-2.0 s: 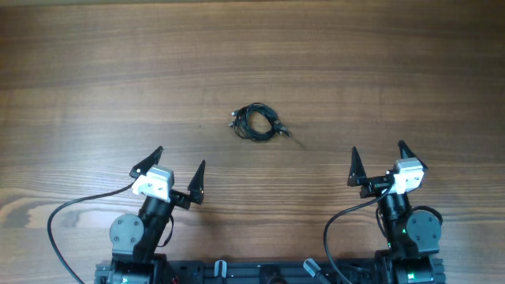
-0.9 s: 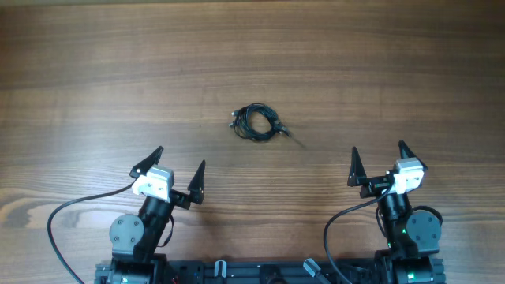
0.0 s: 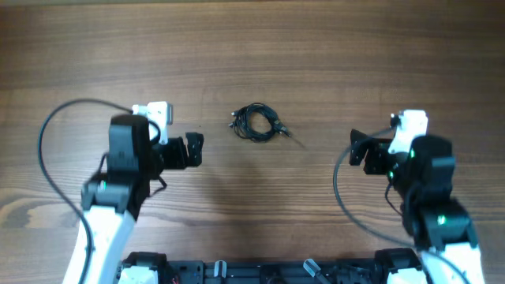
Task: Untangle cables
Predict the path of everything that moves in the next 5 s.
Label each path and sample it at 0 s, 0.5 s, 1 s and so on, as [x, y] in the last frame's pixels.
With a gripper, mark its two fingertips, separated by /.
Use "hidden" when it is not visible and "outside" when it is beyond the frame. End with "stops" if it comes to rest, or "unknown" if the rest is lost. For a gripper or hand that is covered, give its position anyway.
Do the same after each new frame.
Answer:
thin black cable: [258, 122] [262, 125] [267, 128] [271, 132] [274, 136] [276, 139] [276, 138] [268, 136] [272, 133] [274, 139] [269, 137]
thick black cable: [256, 123] [260, 126] [265, 129] [270, 133] [273, 137] [275, 139] [273, 138] [266, 137] [269, 133] [273, 140] [267, 137]
thin black cable: [260, 123] [263, 126] [268, 130] [273, 134] [277, 138] [279, 140] [277, 140] [270, 136] [273, 133] [276, 140] [270, 138]
robot's left gripper: [164, 138]/[202, 137] [204, 115]/[236, 110] [244, 128]/[258, 128] [269, 123]/[269, 123] [270, 130]/[271, 130] [270, 130]/[271, 130] [273, 130]/[273, 130] [241, 134]/[241, 134] [253, 121]/[253, 121] [275, 126]/[275, 126] [262, 122]/[262, 122]
robot's right gripper: [353, 131]/[394, 133] [342, 106]/[382, 105] [342, 106]/[381, 105] [318, 116]/[340, 116] [289, 126]/[304, 124] [285, 133]/[296, 129] [289, 131]/[290, 130] [332, 125]/[333, 126] [317, 121]/[330, 123] [294, 131]/[295, 130] [287, 131]/[302, 136]

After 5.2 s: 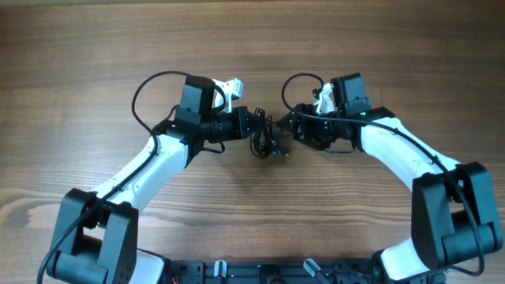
thick black cable: [265, 136] [265, 137] [269, 134] [275, 136] [272, 145] [271, 145] [270, 144] [270, 144] [270, 144] [271, 140] [276, 135]
thin black cable: [268, 137] [268, 138] [277, 135] [288, 135] [284, 143] [282, 143] [279, 143] [279, 142] [279, 142] [281, 139] [289, 132]
robot's left gripper: [262, 122]/[262, 122] [262, 124]/[262, 124] [257, 125]/[257, 125] [190, 102]/[190, 102] [236, 126]/[252, 124] [273, 153]/[283, 148] [278, 151]/[291, 147] [280, 130]/[292, 126] [275, 122]/[287, 117] [282, 118]/[288, 116] [251, 95]/[252, 95]
robot's right gripper: [279, 124]/[294, 135] [285, 119]/[292, 133] [291, 133]/[292, 134] [368, 123]/[368, 123] [313, 115]/[313, 115] [308, 110]/[308, 110] [308, 111]/[309, 111] [309, 112]/[309, 112] [309, 118]/[309, 118] [309, 119]/[309, 119] [353, 137]/[354, 137]

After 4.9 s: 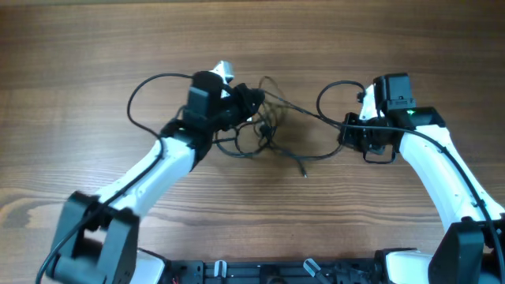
thin black cable: [264, 132] [290, 134] [290, 134] [277, 125] [249, 111] [236, 119] [233, 139] [266, 140] [279, 144] stops
thick black cable: [272, 134] [290, 138] [290, 138] [296, 130] [315, 109] [343, 108] [371, 140] [328, 135] [309, 147] stops
thin black cable: [284, 133] [308, 131] [308, 131] [309, 127] [323, 111] [351, 110] [379, 141] [334, 135] [315, 144] stops
robot's left gripper: [262, 94]/[262, 94] [192, 95]/[193, 94] [276, 125]/[297, 128] [255, 115]/[255, 115] [183, 103]/[184, 103] [96, 117]/[96, 117] [73, 124]/[73, 124] [172, 98]/[178, 94] [240, 135]/[261, 132] [226, 144]/[249, 141] [226, 144]/[249, 141]
robot's right gripper: [342, 138]/[343, 138] [352, 111]/[352, 111] [341, 116]/[341, 116] [362, 133]/[363, 133] [396, 74]/[396, 74] [422, 84]/[423, 84] outside [415, 86]/[416, 86] [354, 114]/[366, 117] [293, 141]/[303, 141] [295, 145]/[296, 145]

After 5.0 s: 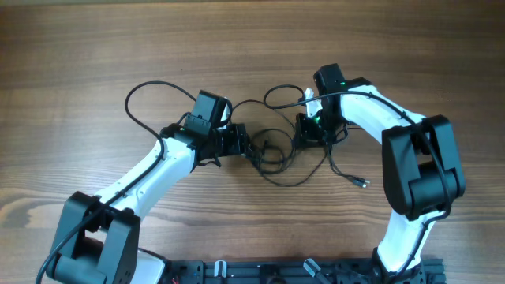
thin black cable: [280, 145] [306, 113] [309, 109] [309, 106] [306, 98] [303, 93] [296, 102] [289, 112] [283, 120] [290, 117] [325, 108]
thick black cable: [306, 151] [334, 138] [337, 137] [337, 136] [317, 130] [298, 125] [295, 135] [292, 145] [289, 153] [294, 148] [310, 133]
thin black cable: [312, 148] [342, 134] [346, 133] [346, 133] [341, 136] [337, 138] [337, 138] [337, 138] [337, 138] [337, 138] [342, 135]
robot's left gripper: [226, 144]/[249, 141] [227, 145]/[246, 142] [259, 125]/[277, 125] [276, 126]/[293, 131] [218, 114]/[218, 114] [170, 99]/[170, 99] [231, 95]/[232, 96] [182, 148]/[202, 142] [220, 127]/[220, 127] [231, 105]/[231, 105] [222, 117]/[225, 116]
robot's right gripper: [294, 144]/[297, 145] [295, 73]/[295, 73] [285, 62]/[286, 62] [289, 54]/[289, 54] [369, 66]/[369, 66] [403, 69]/[404, 69] [320, 80]/[320, 80] [319, 98]/[319, 98] [322, 97]/[322, 96] [323, 96]/[323, 96] [409, 21]/[409, 21]

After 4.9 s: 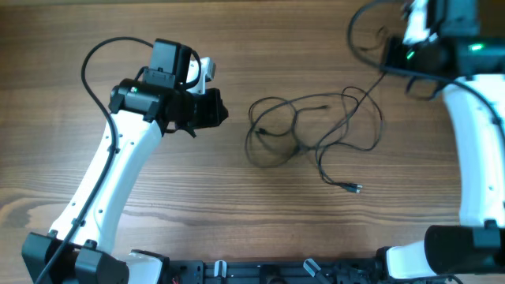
thin black cable: [322, 112] [342, 84] [363, 86] [383, 94] [402, 103] [421, 113] [425, 114] [424, 114] [428, 99] [432, 79] [437, 59]
thick black cable: [308, 133] [322, 129] [326, 131] [319, 132] [309, 134] [299, 136] stops
robot's left gripper: [224, 113]/[228, 113] [223, 115]/[232, 113] [296, 132]/[316, 144] [278, 151]/[294, 164] [237, 144]/[252, 151] stops
robot's right gripper: [389, 55]/[389, 55] outside outside outside outside [485, 65]/outside [397, 105]/[416, 115] [399, 133]/[410, 148] [400, 131]/[407, 146] [392, 129]/[392, 129] outside

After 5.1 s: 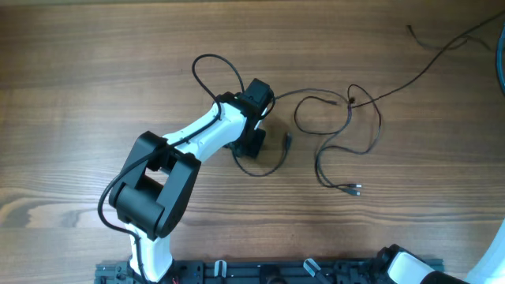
thin black cable: [438, 55] [440, 65] [433, 125] [426, 146] [432, 142] [437, 140] [450, 142] [471, 141] [462, 142] stops
robot's left gripper: [237, 145]/[253, 151] [237, 145]/[253, 151] [237, 145]/[253, 151] [237, 144]/[254, 151] [238, 144]/[254, 150] [238, 144]/[254, 150] [238, 144]/[254, 150] [238, 144]/[254, 150] [238, 146]/[250, 151] [210, 120]/[230, 119] [211, 122]/[231, 120]
robot's right gripper: outside outside [481, 54]/[493, 86] [387, 104]/[415, 118] [332, 152]/[350, 152] [342, 158]/[342, 158] [356, 90]/[357, 90] [491, 101]/[491, 101] [429, 82]/[459, 108] [335, 104]/[357, 109] [328, 115]/[343, 120]

